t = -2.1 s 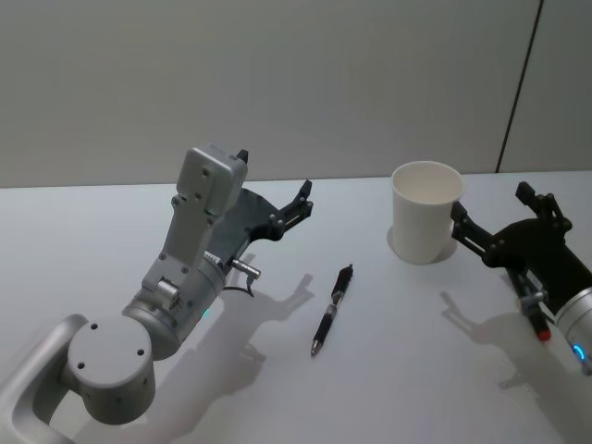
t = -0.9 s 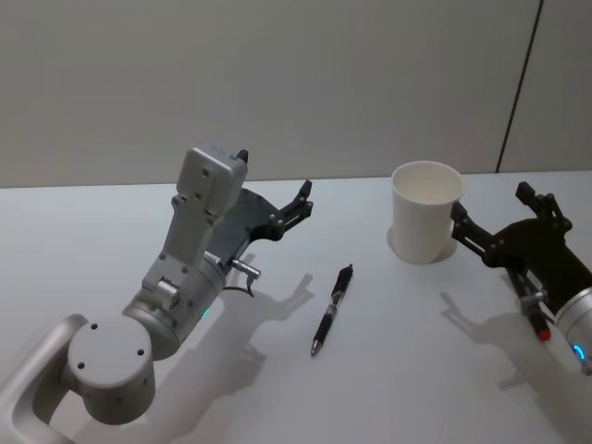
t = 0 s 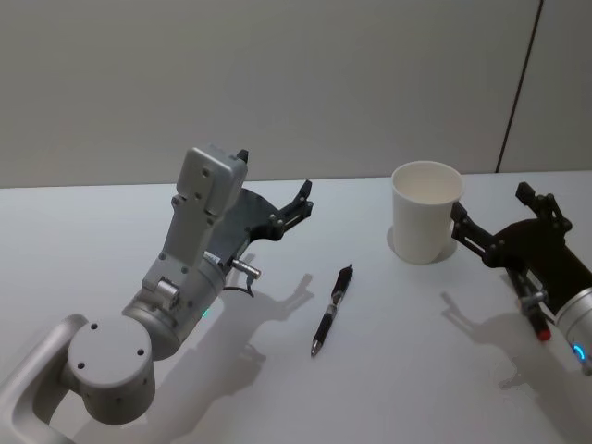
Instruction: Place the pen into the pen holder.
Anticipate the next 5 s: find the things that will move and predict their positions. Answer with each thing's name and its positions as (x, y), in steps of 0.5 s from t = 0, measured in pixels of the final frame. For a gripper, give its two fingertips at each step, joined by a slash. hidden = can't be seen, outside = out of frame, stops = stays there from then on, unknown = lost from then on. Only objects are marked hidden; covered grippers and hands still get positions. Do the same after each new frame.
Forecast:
robot's right gripper: (455, 206)/(518, 186) (476, 208)/(539, 191) (505, 204)/(566, 186) (493, 214)/(547, 196) (481, 238)/(534, 222) (475, 256)/(528, 239) (476, 259)/(529, 243) (480, 264)/(531, 250) (484, 267)/(534, 254) (491, 266)/(530, 256) (493, 266)/(528, 257)

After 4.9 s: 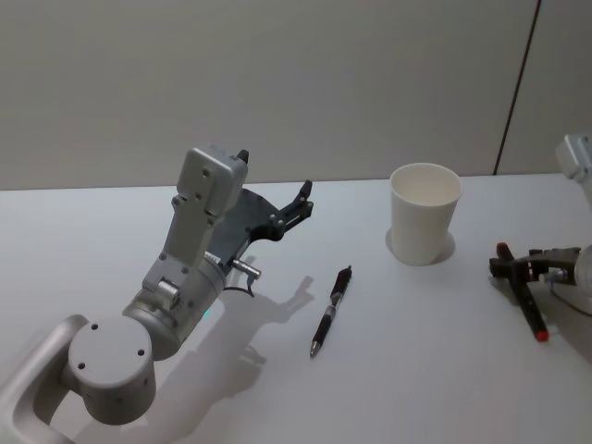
black marker with red ends: (523, 291) (523, 291) (523, 292) (524, 292) (530, 292) (536, 291) (536, 291) (537, 290) (540, 263) (544, 216) (540, 162)
robot's right gripper: (493, 266)/(528, 257) (495, 266)/(525, 258) (498, 266)/(523, 260) (500, 266)/(521, 261) (503, 265)/(519, 262) (506, 265)/(517, 262) (506, 265)/(517, 262) (507, 262)/(517, 259) (510, 228)/(521, 224) (518, 176)/(530, 173) (528, 113)/(542, 110)

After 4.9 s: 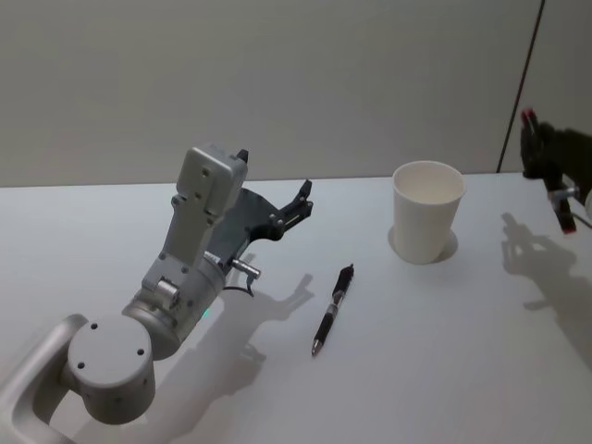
black marker with red ends: (549, 171) (508, 125) (467, 79) (426, 33) (417, 63) (408, 92) (410, 118) (412, 129) (414, 135) (414, 137) (418, 139)
robot's right gripper: (526, 126)/(540, 123) (529, 52)/(543, 49) outside outside (388, 13)/(402, 8) (389, 52)/(401, 48) (393, 83)/(405, 79) (394, 95)/(406, 91) (394, 97)/(406, 93) (394, 98)/(406, 93) (398, 101)/(409, 96)

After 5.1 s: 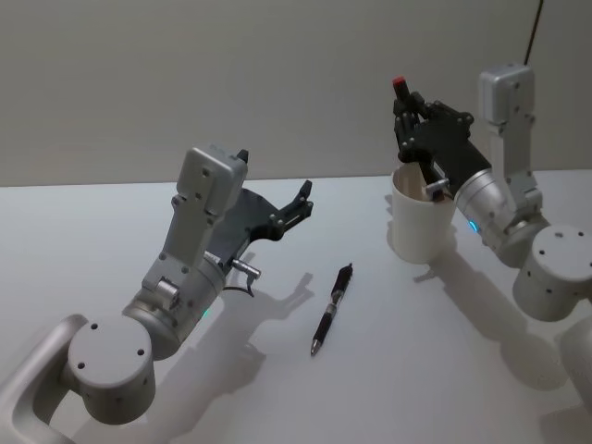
black marker with red ends: (419, 140) (416, 166) (420, 185) (422, 192) stops
robot's right gripper: (398, 101)/(410, 96) (394, 103)/(416, 93) (381, 108)/(429, 89) (378, 111)/(433, 88) (382, 109)/(438, 82) (394, 130)/(444, 96) (406, 134)/(451, 100) (437, 128)/(475, 97) (467, 148)/(495, 120) (465, 153)/(495, 126) (458, 166)/(495, 139)

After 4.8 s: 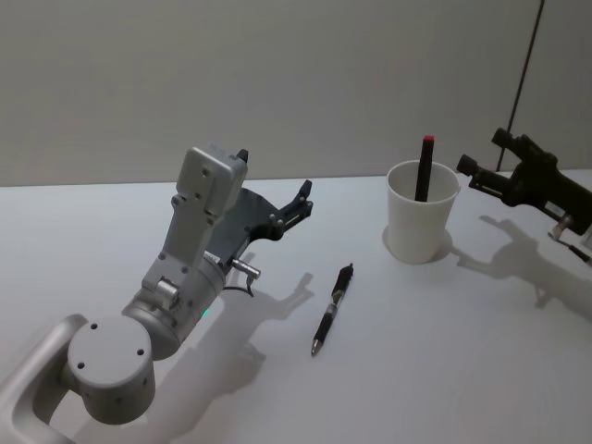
robot's left gripper: (245, 156)/(305, 186) (245, 156)/(305, 186) (245, 156)/(305, 186) (245, 156)/(305, 186) (245, 156)/(305, 186) (245, 156)/(305, 186) (248, 165)/(307, 194) (264, 206)/(320, 233) (286, 254)/(340, 280) (302, 269)/(355, 298) (306, 281)/(359, 311)
robot's right gripper: (461, 161)/(495, 134) (454, 174)/(495, 148) (450, 186)/(497, 162) (448, 196)/(502, 173) (451, 203)/(511, 182) (455, 206)/(517, 186) stops

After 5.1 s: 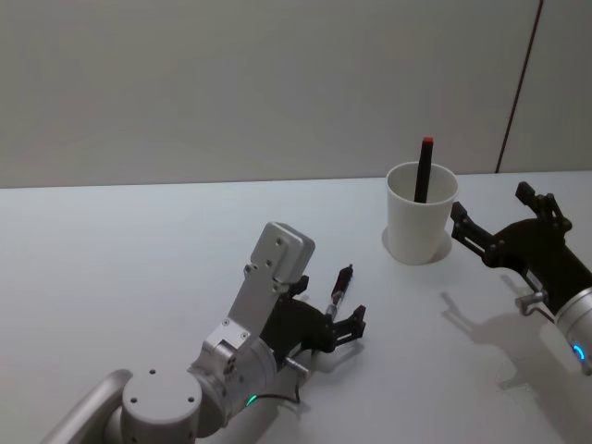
black ballpoint pen: (332, 310) (332, 310) (332, 310) (332, 310) (332, 310) (332, 310) (333, 311) (337, 309) (339, 308) (334, 305) (316, 287)
robot's left gripper: (306, 283)/(359, 313) (304, 293)/(357, 322) (303, 299)/(355, 329) (305, 301)/(355, 332) (315, 307)/(347, 326) (318, 309)/(342, 325) (321, 312)/(337, 323) (324, 316)/(332, 320) (324, 316)/(332, 321) (324, 316)/(331, 320) (301, 295)/(309, 299)

